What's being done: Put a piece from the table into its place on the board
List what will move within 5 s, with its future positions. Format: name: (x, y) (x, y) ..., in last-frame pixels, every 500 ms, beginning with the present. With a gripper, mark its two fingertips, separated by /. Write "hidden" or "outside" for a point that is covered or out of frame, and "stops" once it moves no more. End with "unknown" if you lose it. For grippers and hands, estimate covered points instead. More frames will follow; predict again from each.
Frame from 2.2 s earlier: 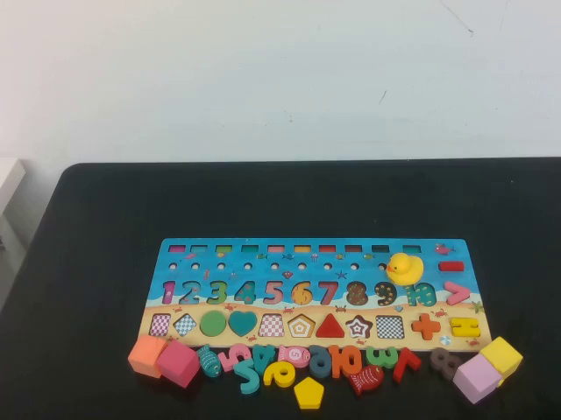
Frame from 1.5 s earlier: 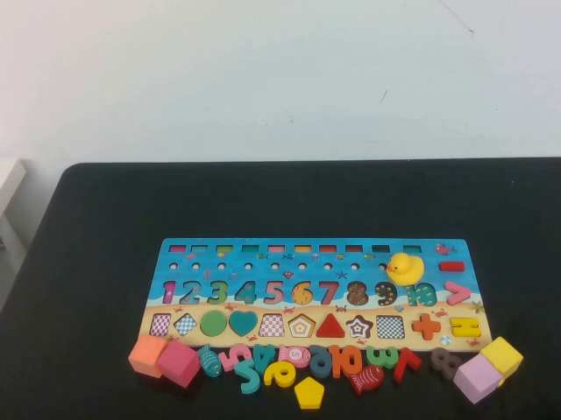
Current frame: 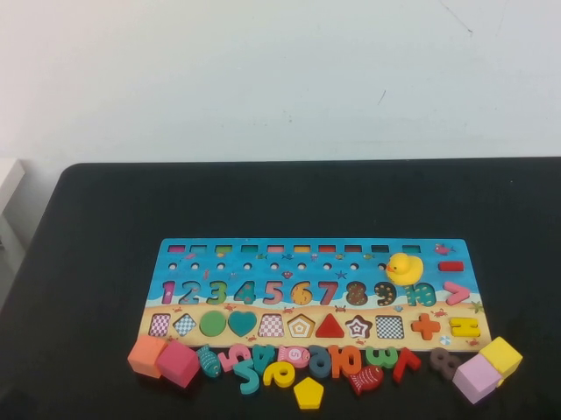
robot's left gripper: (22, 394)/(22, 394) (111, 318)/(111, 318) (193, 346)/(193, 346) (304, 408)/(304, 408) outside (314, 417)/outside (328, 411)/outside (320, 413)/outside (319, 418)/outside (319, 395)/(356, 408) (302, 390)/(339, 402)

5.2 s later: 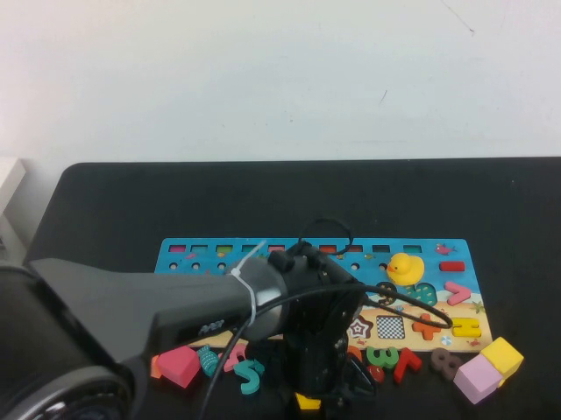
yellow pentagon piece: (309, 393) (312, 394) (311, 389) (292, 360) (288, 334) (301, 318) (301, 326) stops
robot's left gripper: (304, 403)/(341, 414) (312, 407)/(350, 416) (316, 405)/(343, 412) (311, 378)/(338, 389) (292, 321)/(317, 329) (306, 333)/(329, 343) (307, 337)/(330, 347) (303, 334)/(327, 344) (300, 328)/(331, 342) (278, 317)/(307, 334) (301, 334)/(302, 335)

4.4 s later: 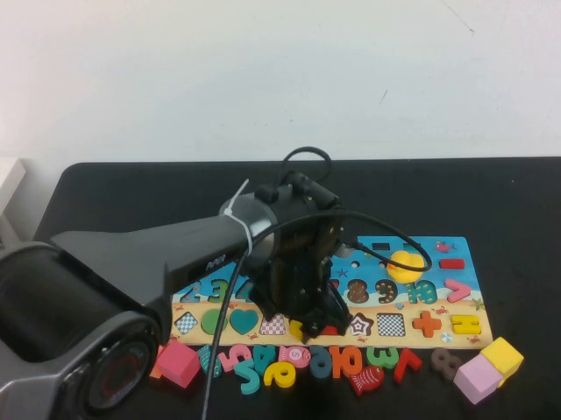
robot's left gripper: (288, 325)/(319, 341) (301, 330)/(304, 332) (299, 336)/(299, 336) (290, 340)/(290, 340) (288, 337)/(289, 337) (291, 345)/(291, 345) (298, 340)/(298, 340) (284, 327)/(284, 327) (320, 308)/(320, 308) (330, 323)/(330, 323) (332, 324)/(332, 324)

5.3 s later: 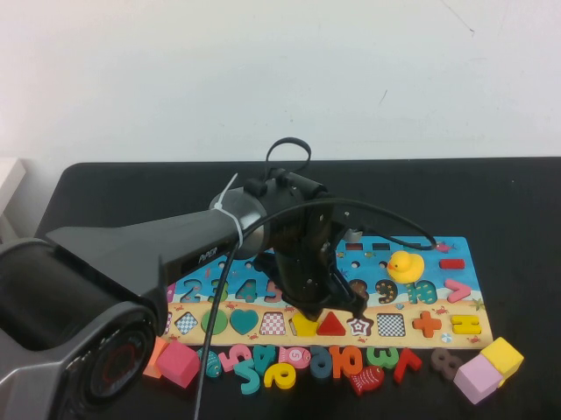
robot's left gripper: (327, 322)/(327, 322) (317, 317)/(317, 317) (336, 311)/(336, 311) (338, 318)/(338, 318) (335, 322)/(335, 322) (321, 324)/(321, 324) (313, 268)/(314, 268) (265, 283)/(265, 283) (159, 365)/(159, 366) outside (26, 393)/(26, 393)

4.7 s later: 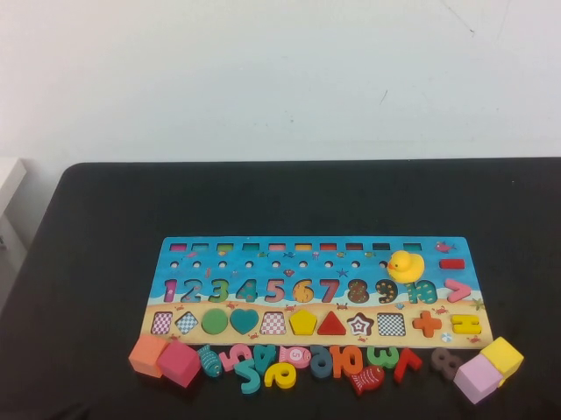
robot's left gripper: (84, 410)/(84, 410) outside outside outside stops

